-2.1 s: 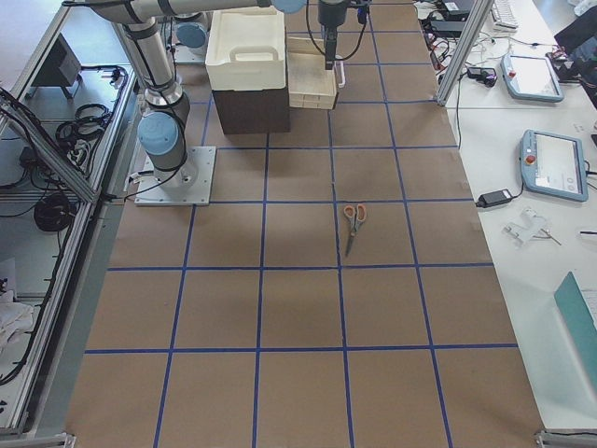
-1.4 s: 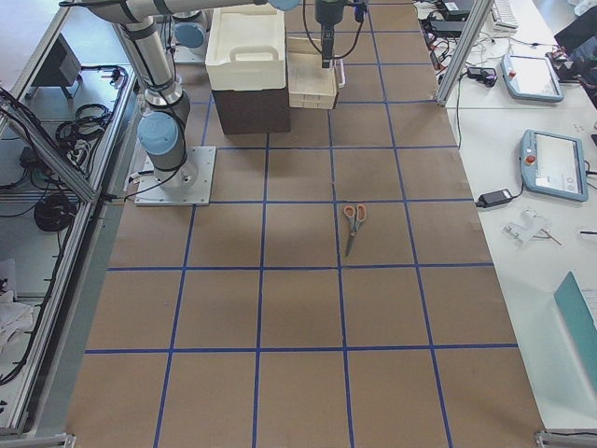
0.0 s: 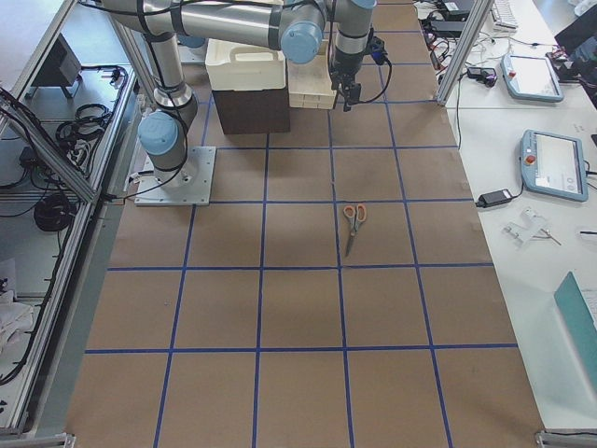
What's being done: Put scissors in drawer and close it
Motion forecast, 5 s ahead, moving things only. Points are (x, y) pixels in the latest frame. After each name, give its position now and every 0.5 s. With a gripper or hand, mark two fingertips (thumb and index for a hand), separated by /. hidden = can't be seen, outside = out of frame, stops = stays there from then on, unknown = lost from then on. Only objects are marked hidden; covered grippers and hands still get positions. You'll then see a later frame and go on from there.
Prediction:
robot's right gripper: (335, 89)/(346, 108) (341, 137)/(362, 155) (346, 192)/(373, 201) (346, 222)/(373, 222) (346, 226)/(371, 224) (347, 228)/(369, 227) (351, 231)/(367, 231) (352, 231)/(364, 231) stops

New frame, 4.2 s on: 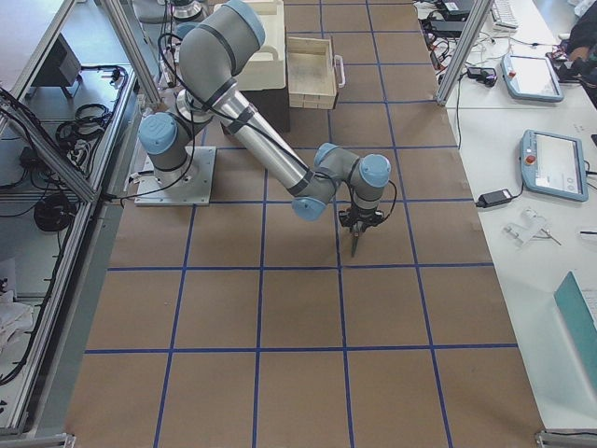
orange-handled scissors: (357, 225) (358, 224) (358, 223) (357, 211) (351, 167) (345, 123) (337, 93) (328, 74) (319, 55) (313, 54) (308, 57)
robot's right gripper: (351, 229)/(363, 229) (352, 229)/(361, 229) (353, 229)/(361, 229) (353, 224)/(362, 224) (351, 189)/(360, 189) (340, 130)/(350, 131) (334, 84)/(343, 85) (327, 61)/(335, 63) (315, 55)/(323, 56) (310, 58)/(318, 59) (304, 62)/(311, 63)

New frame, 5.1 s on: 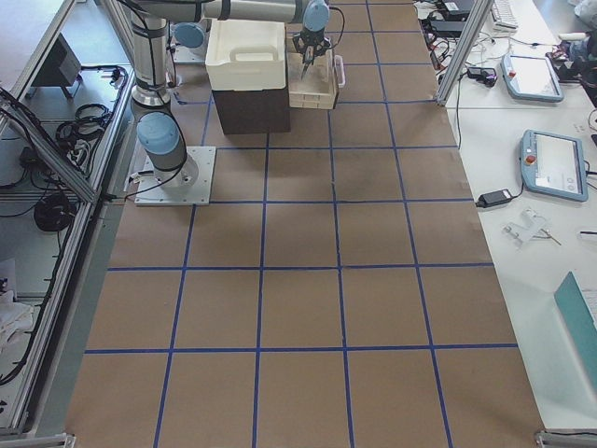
orange-handled scissors: (308, 58) (308, 62) (307, 67) stops
robot's left gripper: outside outside outside outside outside outside (342, 6)/(340, 18) (358, 29)/(357, 41) (360, 45)/(359, 58) (357, 55)/(357, 67) (354, 59)/(353, 72)
robot's right gripper: (303, 62)/(311, 64) (298, 62)/(314, 64) (299, 52)/(323, 55) (304, 37)/(326, 45) (311, 29)/(328, 41) (317, 32)/(325, 49) (320, 34)/(322, 53) (312, 43)/(313, 60) (306, 45)/(306, 62) (312, 53)/(311, 71) (313, 58)/(310, 77)

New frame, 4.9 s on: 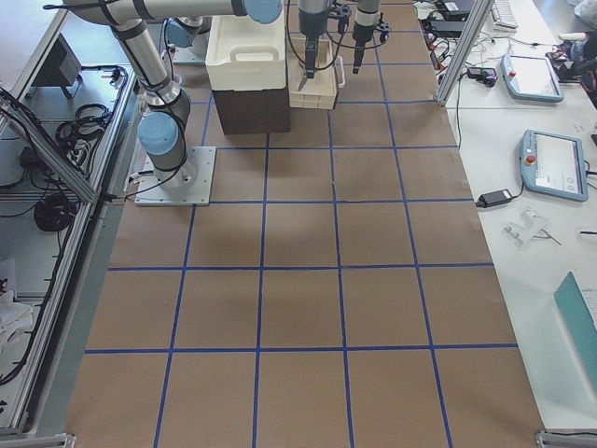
wooden drawer with white handle: (312, 73) (312, 73) (312, 73) (309, 73) (307, 72) (304, 72) (298, 72) (291, 71) (284, 71) (278, 71) (273, 71)
robot's left gripper: (355, 59)/(354, 71) (349, 62)/(349, 74) (347, 64)/(346, 75) (344, 62)/(343, 73) (341, 61)/(340, 72) (337, 59)/(337, 71) (331, 58)/(330, 70) (324, 56)/(323, 68) (315, 58)/(314, 70) (309, 56)/(308, 68) (304, 55)/(303, 66)
robot's right gripper: (313, 58)/(311, 77) (313, 57)/(311, 76) (321, 52)/(320, 70) stops

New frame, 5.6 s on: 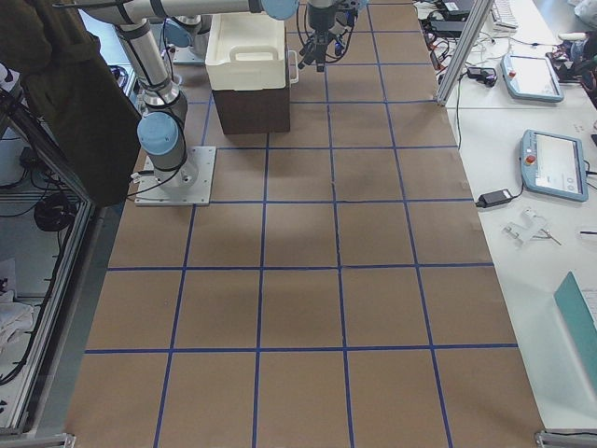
person's hand: outside outside outside outside outside outside outside outside outside (83, 194)/(94, 192) (77, 255)/(86, 252)
robot's left gripper: (299, 53)/(297, 65) (298, 55)/(296, 67) (306, 52)/(305, 64) (329, 35)/(329, 46) (342, 3)/(343, 14) outside outside outside outside outside outside

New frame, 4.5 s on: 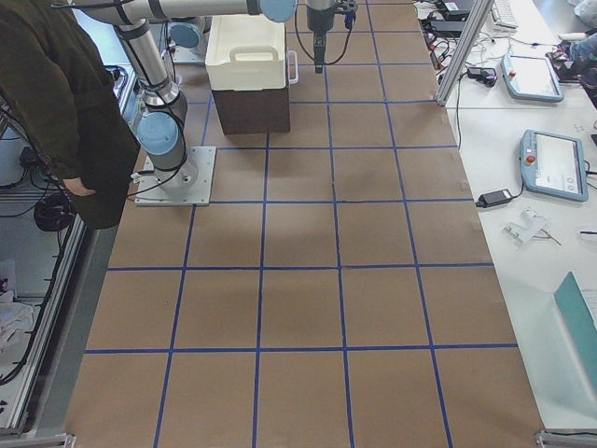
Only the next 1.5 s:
person's hand: (83, 194)/(94, 192) (77, 257)/(86, 254) (70, 320)/(78, 316) outside

